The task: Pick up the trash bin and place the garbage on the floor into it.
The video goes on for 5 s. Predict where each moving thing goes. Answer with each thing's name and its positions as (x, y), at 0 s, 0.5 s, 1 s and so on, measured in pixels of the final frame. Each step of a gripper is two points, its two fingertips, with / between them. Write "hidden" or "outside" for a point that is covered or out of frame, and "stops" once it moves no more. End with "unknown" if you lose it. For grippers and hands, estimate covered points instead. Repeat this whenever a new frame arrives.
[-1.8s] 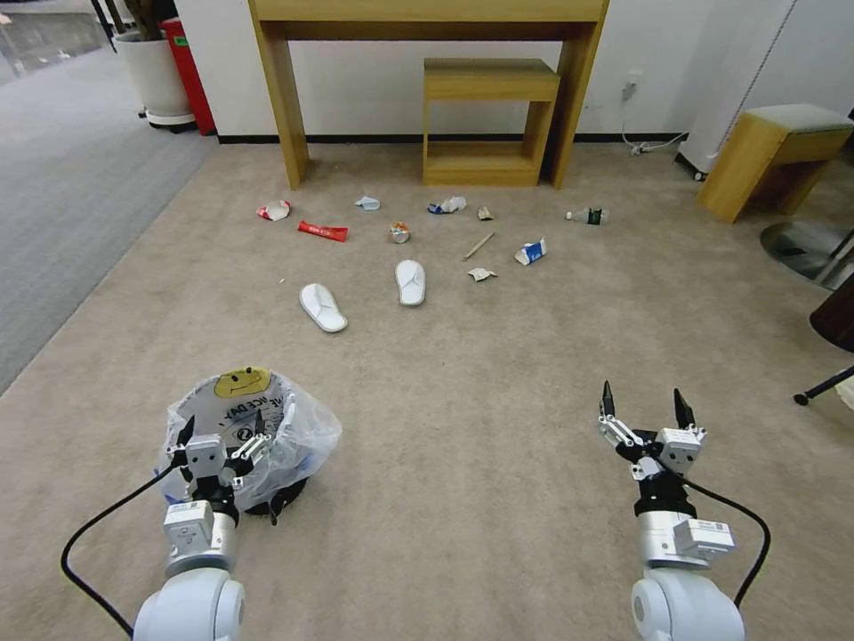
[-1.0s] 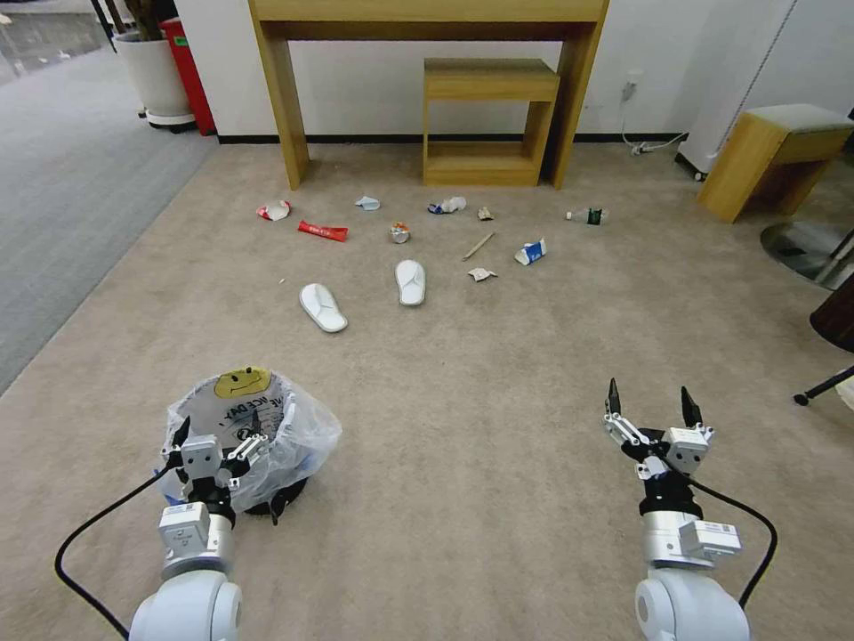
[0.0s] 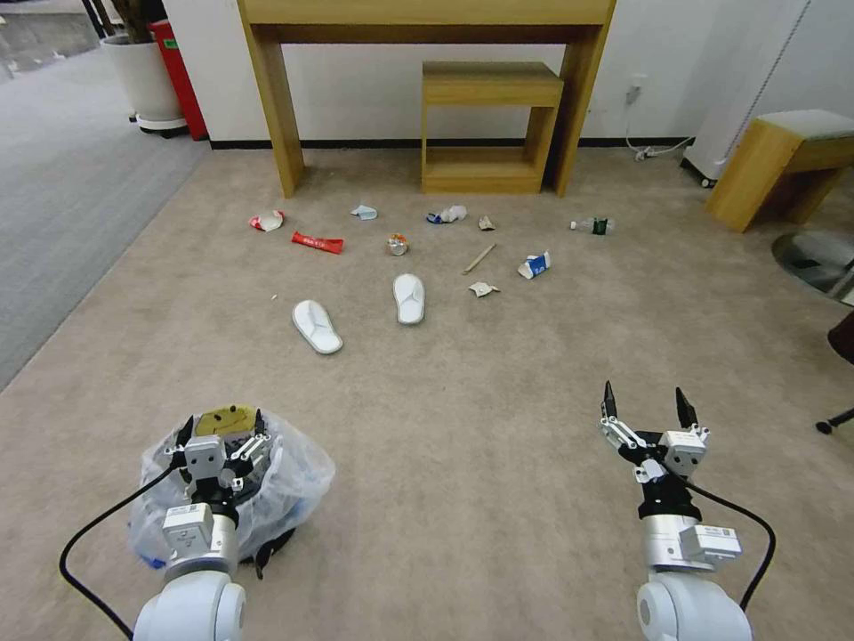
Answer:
trash bin with plastic liner: (233, 487) (220, 521) (231, 518) (247, 516) (280, 520) (307, 520) (323, 521) (331, 521) (331, 521) (331, 521) (322, 523)
white slipper: (316, 327) (314, 339) (320, 339) (329, 339) (348, 339) (362, 339) (370, 339) stops
white slipper: (410, 299) (408, 310) (414, 310) (423, 310) (440, 310) (453, 310) (461, 310) stops
robot's left gripper: (193, 424)/(261, 415) (193, 424)/(262, 415) (193, 424)/(261, 415) (192, 424)/(261, 416) (193, 425)/(262, 416) (193, 425)/(262, 417) (191, 428)/(259, 419) (192, 438)/(260, 428) (212, 478)/(276, 463) (223, 518)/(286, 505) (226, 535)/(288, 521)

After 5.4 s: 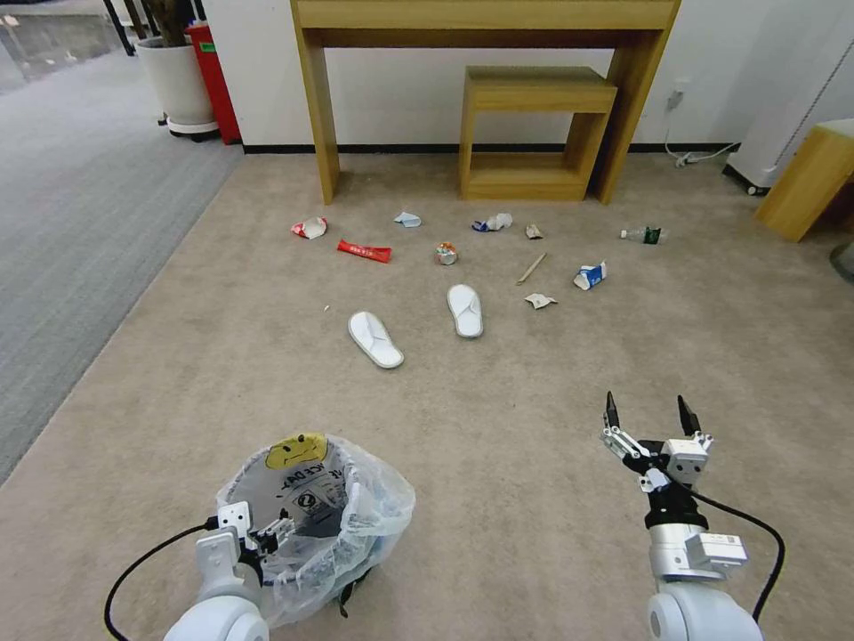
trash bin with plastic liner: (314, 526) (322, 524) (330, 522) (338, 519) (335, 518) (332, 517) (330, 515) (328, 497) (335, 491) (326, 497) (321, 502)
robot's left gripper: (226, 531)/(286, 515) (230, 523)/(283, 509) (247, 522)/(265, 518) (264, 522)/(269, 521) (272, 514)/(276, 513) (274, 510)/(276, 509) (261, 490)/(262, 490) (257, 477)/(258, 477) (259, 475)/(260, 475) (246, 482)/(247, 481) (247, 485)/(247, 484)

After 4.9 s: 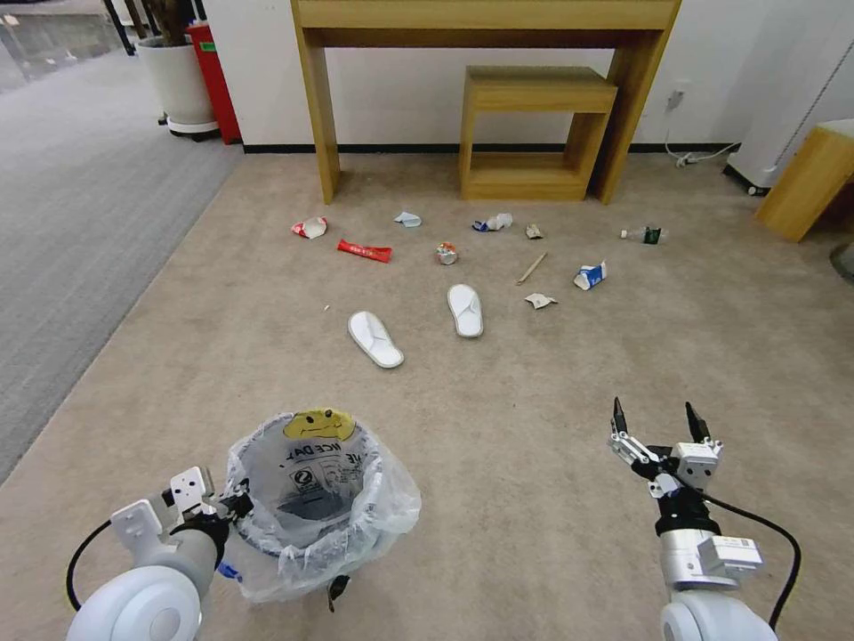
white slipper: (375, 339) (382, 340) (431, 340) (461, 340) (486, 340) (487, 346) (490, 357) (496, 387) (501, 416) (505, 445) (510, 473)
white slipper: (466, 310) (471, 311) (518, 311) (545, 310) (568, 311) (570, 316) (575, 326) (586, 351) (596, 375) (605, 399) (614, 423)
robot's right gripper: (688, 407)/(617, 402) (682, 407)/(612, 404) (679, 407)/(609, 404) (677, 406)/(607, 404) (673, 405)/(604, 404) (666, 405)/(599, 405) (665, 404)/(597, 404) (664, 401)/(597, 403) (668, 398)/(599, 400) (664, 404)/(596, 407) (656, 409)/(592, 411)

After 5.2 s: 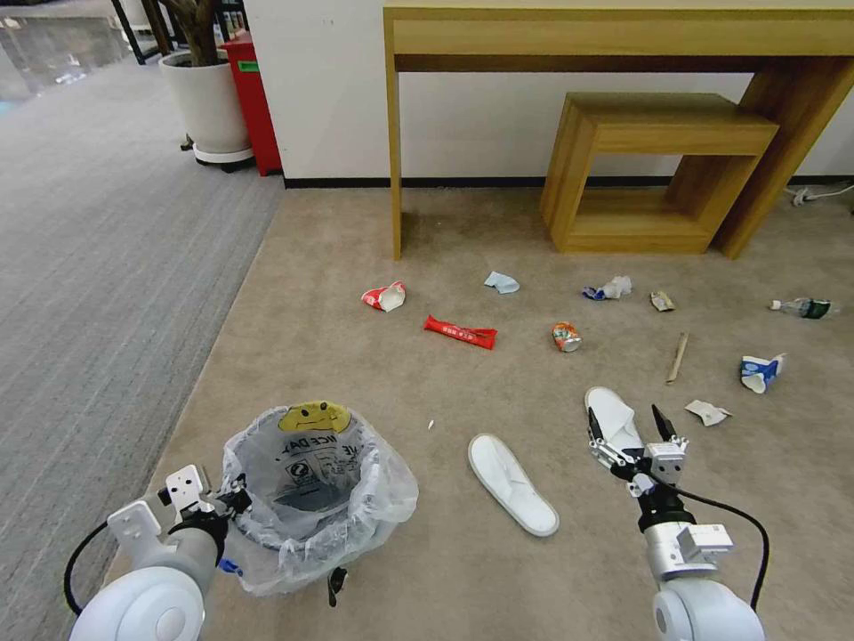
trash bin with plastic liner: (318, 497) (318, 498) (316, 499) (316, 499) (315, 498) (316, 498) (316, 499) (321, 500) (328, 501) (332, 504) (335, 507)
white slipper: (512, 485) (512, 490) (512, 490) (511, 491) (509, 491) (509, 491) (511, 480) (484, 423) (436, 339) (375, 368) (313, 396)
robot's left gripper: (243, 479)/(244, 479) (244, 481)/(244, 481) (241, 484)/(242, 483) (239, 484)/(240, 483) (240, 483)/(241, 483) (244, 483)/(245, 483) (243, 483)/(243, 483) (249, 484)/(249, 483) (254, 485)/(255, 485) (258, 487)/(259, 487) (268, 487)/(269, 486)
robot's right gripper: (654, 409)/(591, 411) (623, 435)/(573, 438) (592, 466)/(548, 471) (553, 473)/(512, 485) (534, 466)/(496, 480) (520, 473)/(501, 480) (510, 476)/(510, 476) (507, 406)/(507, 406) (442, 342)/(441, 342) (342, 342)/(341, 343) (306, 398)/(306, 398)

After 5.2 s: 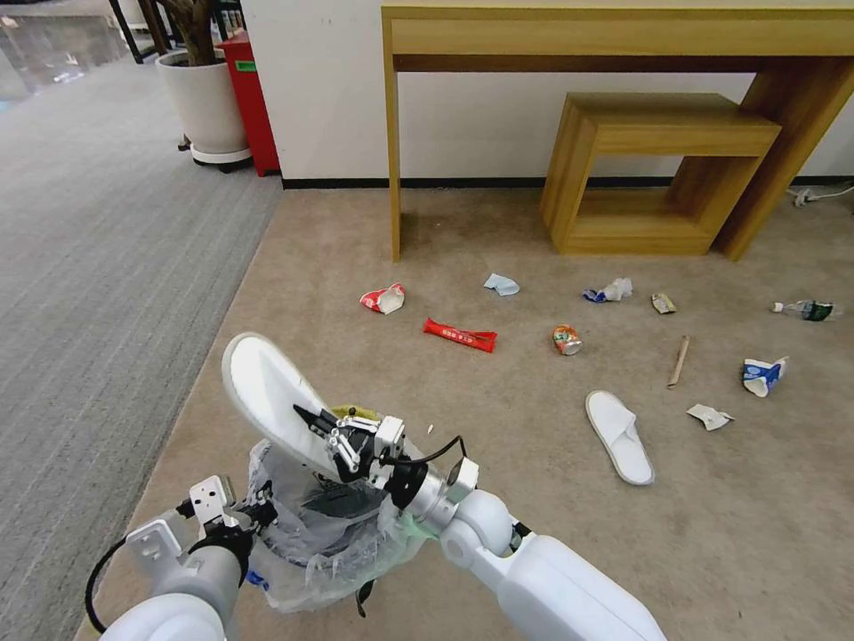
trash bin with plastic liner: (336, 509) (336, 508) (336, 505) (323, 494) (326, 491) (323, 484) stops
white slipper: (288, 407) (295, 436) (320, 490) (300, 483) (303, 479) (301, 469) stops
white slipper: (621, 437) (621, 437) (621, 437) (621, 437) (621, 437) (621, 437) (621, 437) (621, 437) (621, 437) (623, 446) (626, 457)
robot's left gripper: (269, 486)/(270, 486) (268, 486)/(268, 485) (268, 483)/(269, 483) (252, 474)/(253, 473) (257, 467)/(257, 467) (253, 455)/(254, 455) stops
robot's right gripper: (298, 411)/(298, 411) (310, 428)/(303, 436) (333, 403)/(306, 437) (487, 324)/(444, 351) (565, 333)/(518, 347) (623, 358)/(568, 363) (661, 375)/(602, 379) (657, 383)/(599, 385) stops

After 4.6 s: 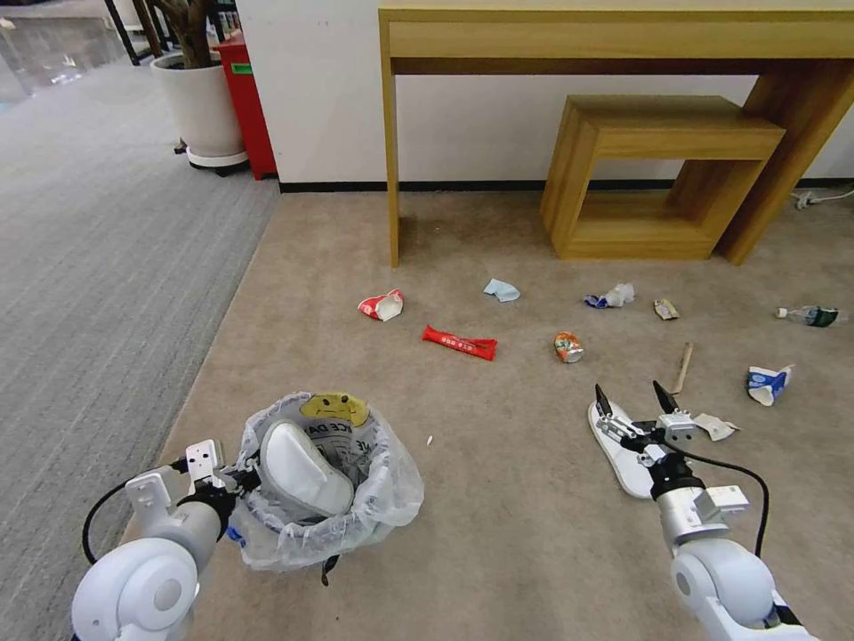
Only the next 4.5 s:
white slipper: (623, 449) (627, 459) (640, 489) (647, 506) (647, 506) (647, 506) (647, 506) (647, 505) (640, 494) (568, 413)
robot's right gripper: (656, 385)/(598, 388) (651, 383)/(594, 388) (647, 382)/(591, 386) (645, 401)/(592, 405) (671, 451)/(618, 453) (723, 479)/(667, 479) (693, 479)/(644, 483) (664, 488)/(629, 489) (650, 481)/(641, 481) (583, 401)/(583, 401)

